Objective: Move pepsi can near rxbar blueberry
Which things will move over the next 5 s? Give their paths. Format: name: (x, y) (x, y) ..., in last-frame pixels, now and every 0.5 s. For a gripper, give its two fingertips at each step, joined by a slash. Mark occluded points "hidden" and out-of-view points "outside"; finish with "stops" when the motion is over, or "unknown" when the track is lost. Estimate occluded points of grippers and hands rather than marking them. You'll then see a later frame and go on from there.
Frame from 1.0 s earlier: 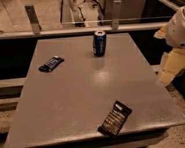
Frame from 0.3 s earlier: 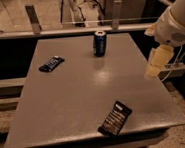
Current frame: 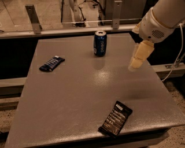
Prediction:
blue pepsi can: (99, 44) (99, 44) (99, 44) (99, 44) (99, 44) (99, 43) (103, 39) (106, 36) (105, 37) (97, 39) (87, 40)
robot gripper: (131, 70)/(133, 31) (117, 62)/(124, 30) (107, 56)/(118, 30) (99, 53)/(113, 30) (94, 51)/(108, 30) (90, 46)/(97, 34) (93, 40)/(98, 32) (97, 36)/(101, 28) (96, 36)/(100, 28) (88, 38)/(92, 30) (78, 40)/(82, 32)

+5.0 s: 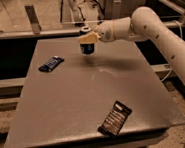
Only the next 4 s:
blue pepsi can: (87, 40) (78, 43) (71, 47) (68, 50) (67, 52) stops
robot gripper: (78, 40)/(82, 32) (69, 43)/(73, 34) (61, 47)/(66, 38) (59, 50)/(64, 41) (58, 52)/(63, 42) (57, 55)/(65, 40) (59, 58)/(68, 36) (63, 54)/(72, 31) (71, 47)/(82, 25)

